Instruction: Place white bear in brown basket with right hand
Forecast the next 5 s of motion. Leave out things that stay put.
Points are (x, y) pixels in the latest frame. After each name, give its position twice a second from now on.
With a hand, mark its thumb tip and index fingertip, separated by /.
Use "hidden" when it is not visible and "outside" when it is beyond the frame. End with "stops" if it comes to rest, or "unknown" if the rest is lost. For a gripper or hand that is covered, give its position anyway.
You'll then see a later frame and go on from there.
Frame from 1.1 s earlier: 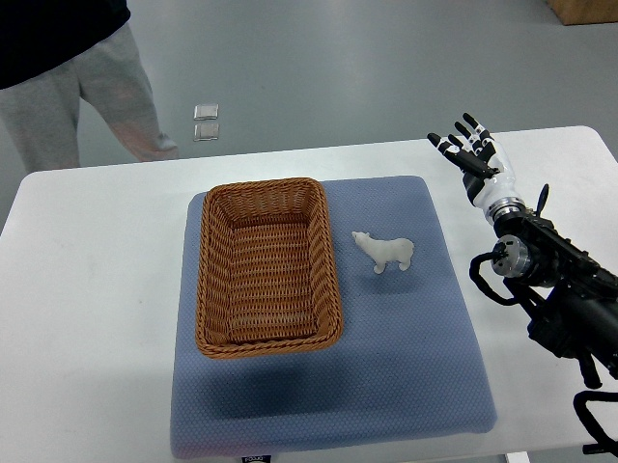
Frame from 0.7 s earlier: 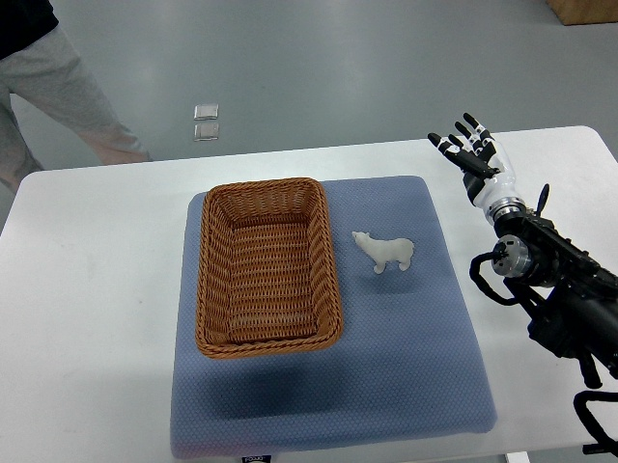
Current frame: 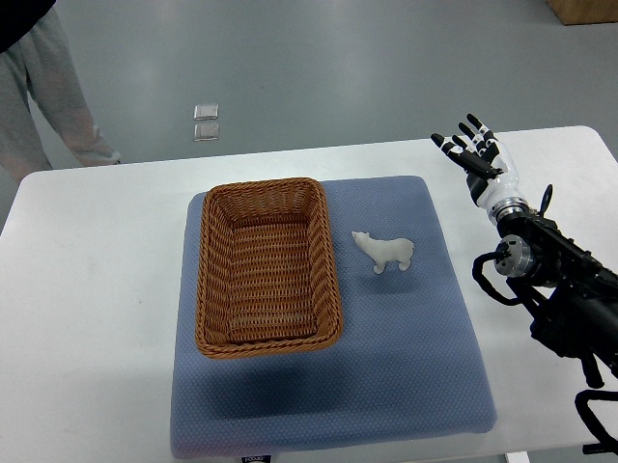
white toy bear: (384, 251) (384, 251) (384, 251) (384, 251) (384, 251) (384, 251) (384, 251) (384, 251) (386, 251) (383, 212) (316, 193)
white and black robot hand: (434, 137)/(469, 116) (421, 145)/(438, 106) (408, 152)/(407, 96) (402, 170)/(377, 104) (417, 226)/(356, 173) (405, 264)/(354, 215) (402, 271)/(358, 222) (395, 275)/(359, 232) (392, 267)/(368, 235) (387, 225)/(368, 197) (327, 206)/(300, 177)

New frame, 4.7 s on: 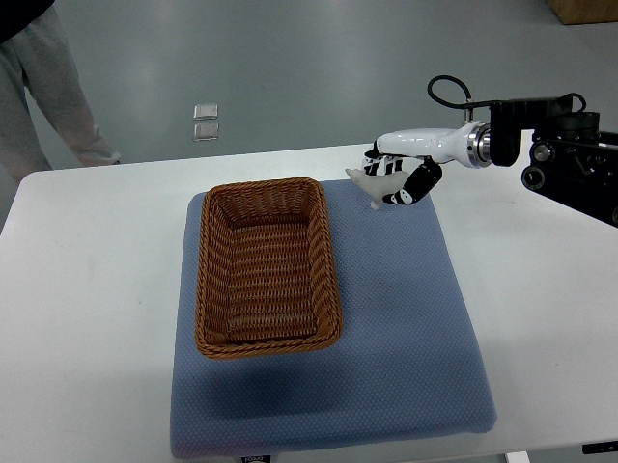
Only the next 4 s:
white toy bear: (380, 186) (274, 197) (253, 246) (243, 263) (248, 272) (255, 271) stops
white and black robot hand: (384, 200)/(366, 171) (290, 210)/(257, 182) (267, 259)/(234, 235) (255, 275)/(223, 253) (259, 283)/(229, 262) (270, 289)/(226, 261) (284, 238)/(239, 191) (318, 152)/(300, 90) (397, 92)/(429, 43)

